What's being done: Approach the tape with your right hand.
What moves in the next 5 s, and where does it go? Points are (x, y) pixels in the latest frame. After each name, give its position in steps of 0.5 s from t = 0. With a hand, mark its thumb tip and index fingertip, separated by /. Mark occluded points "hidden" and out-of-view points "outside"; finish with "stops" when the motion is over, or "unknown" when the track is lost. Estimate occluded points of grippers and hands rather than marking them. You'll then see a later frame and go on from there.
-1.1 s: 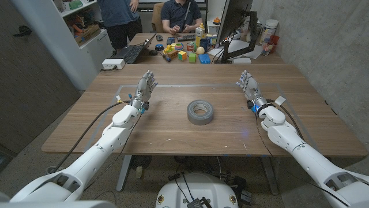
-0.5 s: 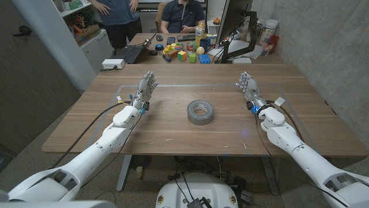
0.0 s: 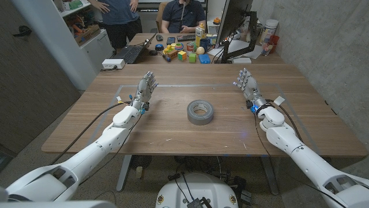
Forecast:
right robot hand: (234, 83)/(240, 71) (229, 76)/(236, 63) (223, 69)/(228, 55) (215, 65)/(217, 52) (204, 75)/(204, 59) (193, 85)/(191, 66) (188, 93)/(185, 74) (186, 102)/(183, 82) (186, 109)/(182, 90) (188, 113)/(184, 94) (190, 117)/(186, 98)

